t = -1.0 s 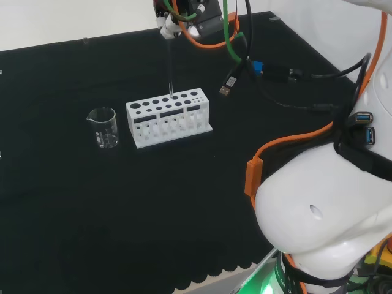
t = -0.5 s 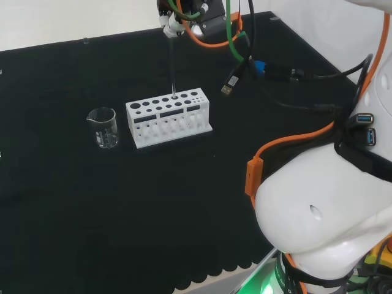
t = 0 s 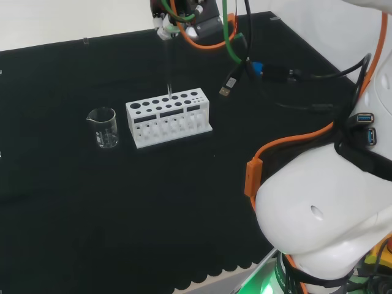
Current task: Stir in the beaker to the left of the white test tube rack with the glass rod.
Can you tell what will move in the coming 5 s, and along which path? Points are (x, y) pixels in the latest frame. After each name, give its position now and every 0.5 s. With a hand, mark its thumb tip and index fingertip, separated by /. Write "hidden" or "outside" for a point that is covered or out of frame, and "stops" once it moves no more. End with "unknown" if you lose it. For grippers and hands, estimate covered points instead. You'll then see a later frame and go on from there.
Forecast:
glass rod: (167, 58) (148, 58) (121, 56) (113, 58) (118, 58) (102, 67) (85, 76) (89, 77) (102, 82) (105, 92) (102, 100)
robot hand: (166, 36)/(160, 31) (146, 34)/(140, 30) (119, 31)/(112, 27) (110, 33)/(103, 29) (113, 34)/(106, 29) (98, 42)/(91, 38) (82, 51)/(75, 47) (87, 52)/(80, 48) (99, 57)/(92, 53) (102, 67)/(96, 63) (99, 75)/(93, 71)

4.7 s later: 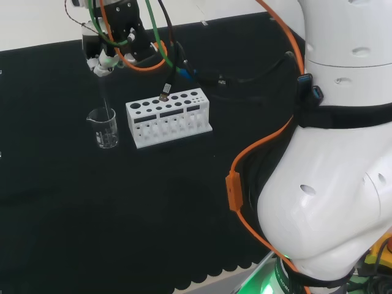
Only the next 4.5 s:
glass rod: (105, 97) (101, 102) (103, 99) (107, 93) (108, 90) (99, 95) (99, 100) (99, 94) (100, 89) (100, 86)
robot hand: (102, 72)/(96, 68) (98, 77)/(91, 73) (101, 74)/(94, 70) (107, 68)/(100, 64) (108, 65)/(102, 60) (96, 70)/(89, 66) (94, 75)/(87, 70) (95, 69)/(88, 65) (97, 64)/(90, 60) (97, 61)/(91, 56)

